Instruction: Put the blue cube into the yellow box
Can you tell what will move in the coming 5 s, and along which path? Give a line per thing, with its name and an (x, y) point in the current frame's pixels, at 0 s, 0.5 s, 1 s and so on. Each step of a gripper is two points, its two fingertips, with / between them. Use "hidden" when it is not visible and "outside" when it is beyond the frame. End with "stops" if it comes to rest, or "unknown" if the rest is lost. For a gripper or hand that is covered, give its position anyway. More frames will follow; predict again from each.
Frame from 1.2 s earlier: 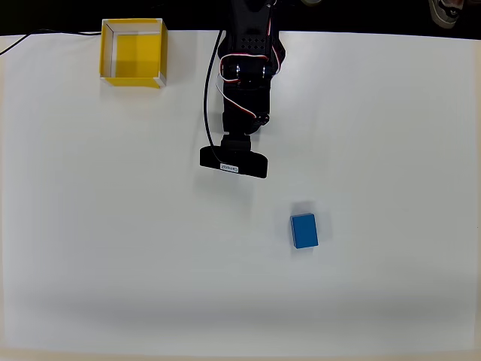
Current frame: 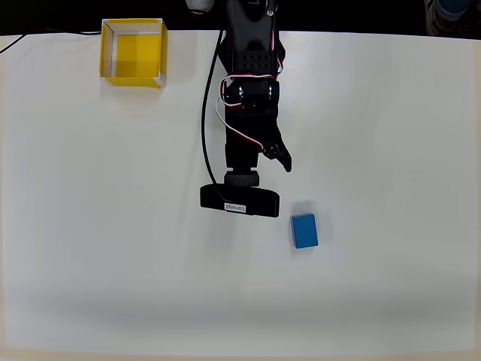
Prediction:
blue cube: (304, 231) (304, 231) (304, 231) (305, 231) (307, 230) (309, 229) (290, 234) (214, 253) (95, 206) (47, 106) (71, 45)
gripper: (247, 172)/(282, 174) (250, 232)/(294, 236) (265, 246)/(308, 249) (278, 242)/(319, 245) (293, 240)/(327, 241) (296, 232)/(320, 233) (287, 234)/(306, 233) (210, 269)/(231, 273) (71, 209)/(87, 225) (26, 73)/(31, 96) (75, 32)/(75, 53)

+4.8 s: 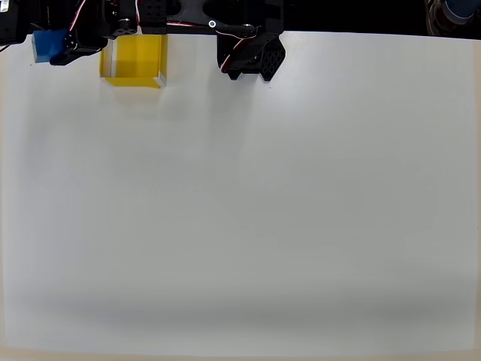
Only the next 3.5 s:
blue cube: (51, 45) (100, 44) (127, 50) (130, 48) (132, 47) (125, 62) stops
gripper: (50, 35)/(51, 57) (103, 36)/(102, 56) (131, 43)/(130, 62) (135, 40)/(133, 59) (136, 41)/(133, 60) (134, 32)/(131, 60) (133, 43)/(134, 53) (195, 129)/(195, 129)

